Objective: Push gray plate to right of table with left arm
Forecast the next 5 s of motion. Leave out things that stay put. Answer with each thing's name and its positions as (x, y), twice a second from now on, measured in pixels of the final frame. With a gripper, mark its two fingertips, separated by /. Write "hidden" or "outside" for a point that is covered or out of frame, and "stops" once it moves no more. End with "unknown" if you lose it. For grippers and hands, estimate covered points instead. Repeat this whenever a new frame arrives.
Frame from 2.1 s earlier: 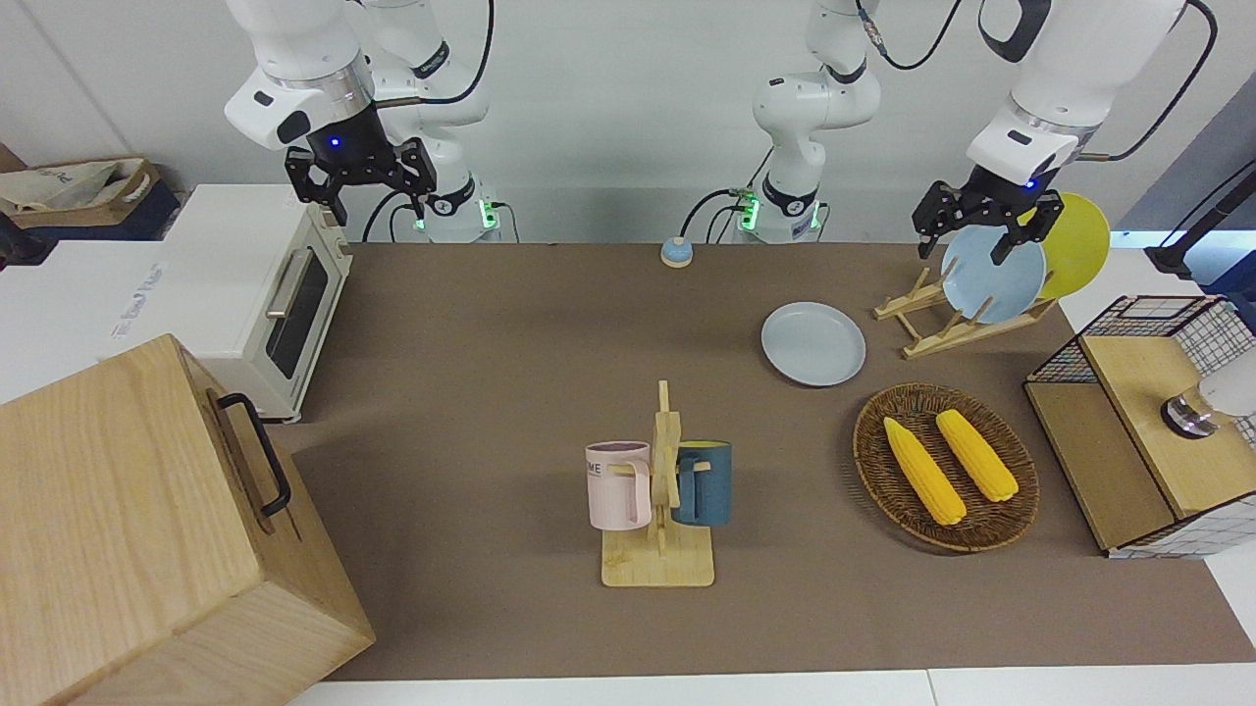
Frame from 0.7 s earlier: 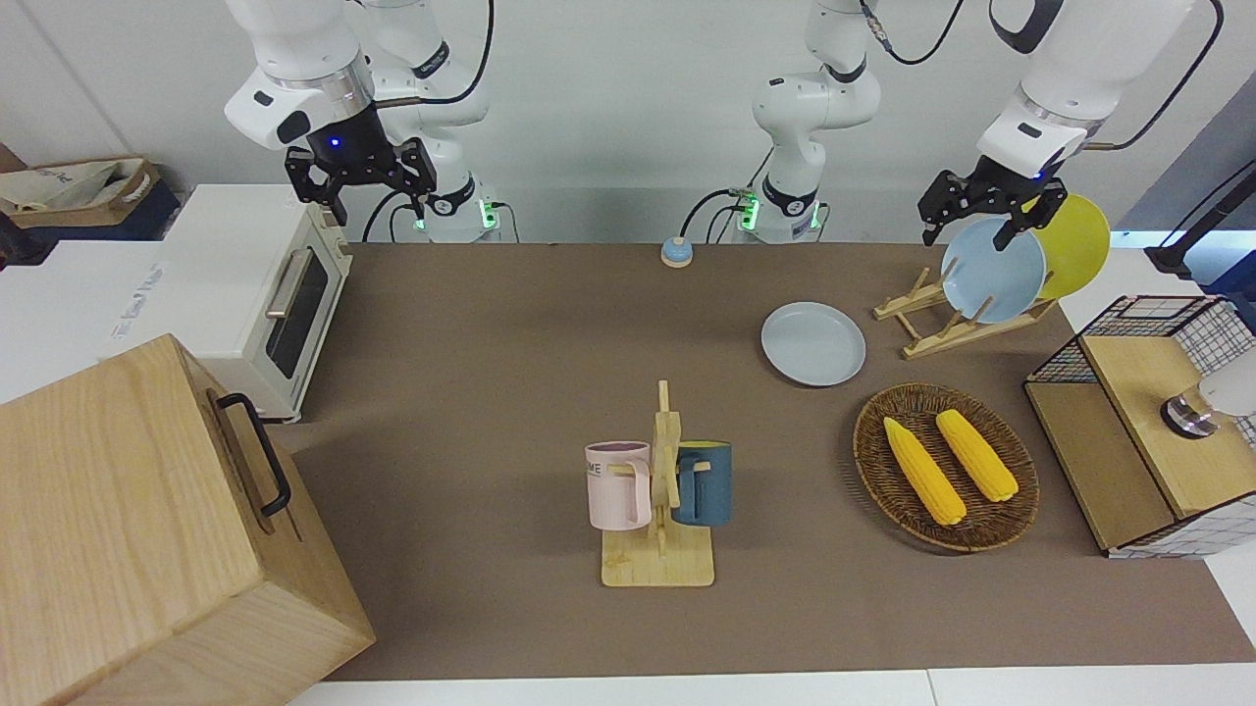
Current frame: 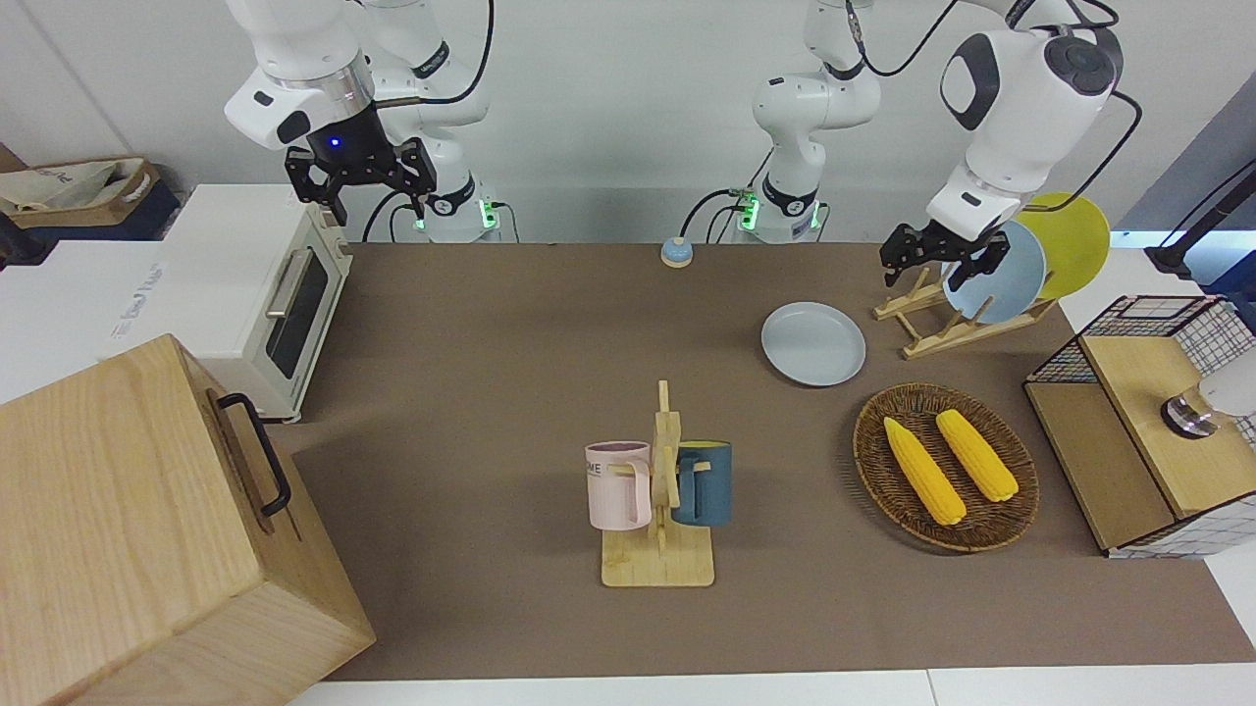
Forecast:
gray plate: (813, 343) (813, 343) (813, 343) (813, 343) (810, 345) (789, 347) (762, 349) (735, 351) (688, 354) (635, 353) (582, 348)
robot's left gripper: (890, 283)/(948, 287) (870, 318)/(922, 320) (839, 334)/(886, 334) (826, 337)/(871, 337) (833, 341)/(856, 341) (845, 342)/(851, 342) (832, 344)/(835, 344) (780, 345)/(782, 345) (732, 346)/(734, 346) (677, 342)/(680, 342) (622, 333)/(624, 333)

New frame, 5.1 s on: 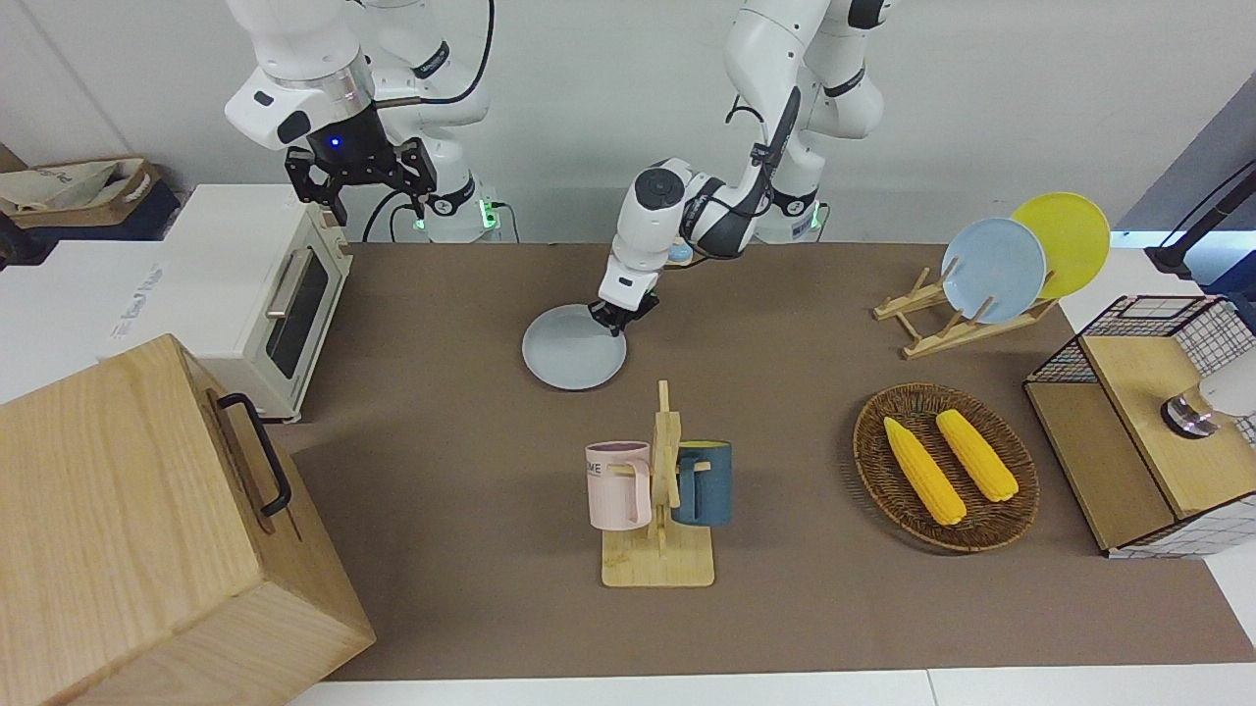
gray plate: (575, 347) (547, 344) (535, 343) stops
robot's left gripper: (614, 333)/(617, 332) (588, 329)/(590, 329) (576, 328)/(578, 328) (573, 331)/(591, 327) (579, 325)/(625, 315) (617, 317)/(665, 308) (666, 304)/(719, 296) (726, 294)/(782, 289) (809, 283)/(867, 282) (876, 265)/(937, 267) (921, 258)/(983, 260)

